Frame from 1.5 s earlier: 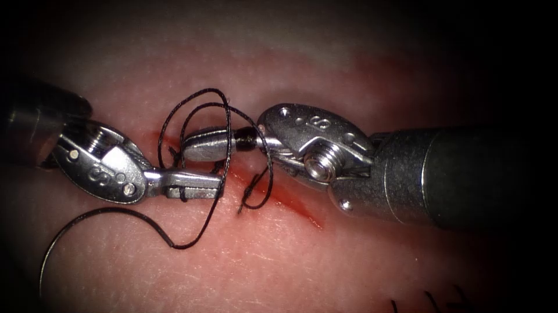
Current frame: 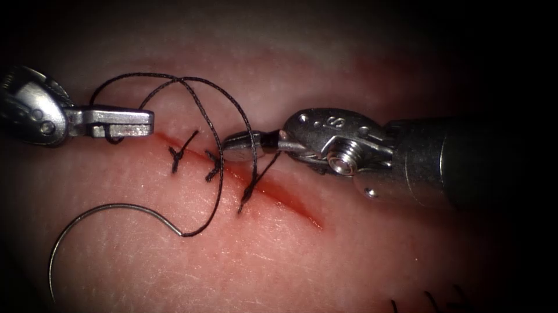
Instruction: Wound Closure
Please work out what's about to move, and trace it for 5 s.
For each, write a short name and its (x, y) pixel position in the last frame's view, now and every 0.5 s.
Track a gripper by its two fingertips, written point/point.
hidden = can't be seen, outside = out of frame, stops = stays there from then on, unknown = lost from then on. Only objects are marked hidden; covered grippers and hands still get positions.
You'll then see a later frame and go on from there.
black suture thread: (199, 139) (203, 141) (208, 144) (212, 146) (220, 156) (218, 161) (216, 165) (218, 174) stops
left gripper: (153, 116)/(153, 130) (166, 114)/(164, 127) (178, 112)/(176, 125) (190, 110)/(188, 123) (219, 146)/(217, 156) (218, 171)/(216, 183) (217, 191)/(215, 204) (215, 221)/(213, 233) (218, 233)/(216, 246) (222, 231)/(221, 244) (225, 226)/(223, 238)
right gripper: (222, 145)/(223, 152) (211, 140)/(212, 148) (199, 135)/(200, 143) (187, 130)/(188, 138) (166, 127)/(167, 135) (174, 113)/(175, 119) (200, 111)/(200, 117) (235, 145)/(269, 141) (266, 158)/(302, 159) (269, 136)/(302, 141) (267, 127)/(296, 132)

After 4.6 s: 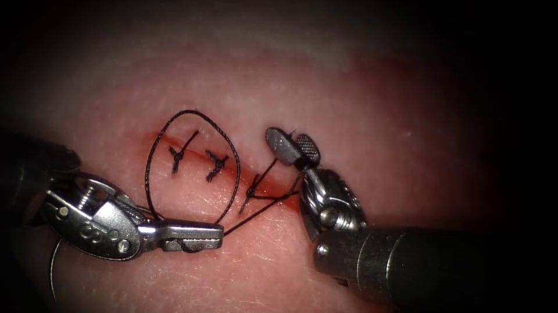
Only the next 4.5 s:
black suture thread: (218, 178) (218, 176) (221, 174) (233, 167) (237, 158) (237, 135) (239, 115) (244, 108) (248, 101) (251, 97)
curved metal needle: (102, 235) (102, 235) (102, 235) (102, 235) (102, 235) (104, 234) (112, 233) (128, 232) (143, 230) (152, 230)
left gripper: (223, 230)/(221, 243) (225, 226)/(223, 238) (226, 213)/(224, 225) (231, 152)/(230, 163) (237, 83)/(236, 93) (255, 24)/(254, 31) (262, 0)/(262, 4) outside outside outside
right gripper: (269, 130)/(301, 136) (268, 128)/(292, 132) (271, 135)/(275, 136) (264, 142)/(267, 142) (265, 146)/(266, 149) (258, 164)/(258, 167) (248, 180)/(247, 184) (235, 191)/(234, 196) (222, 201)/(221, 207) (214, 208)/(213, 214)

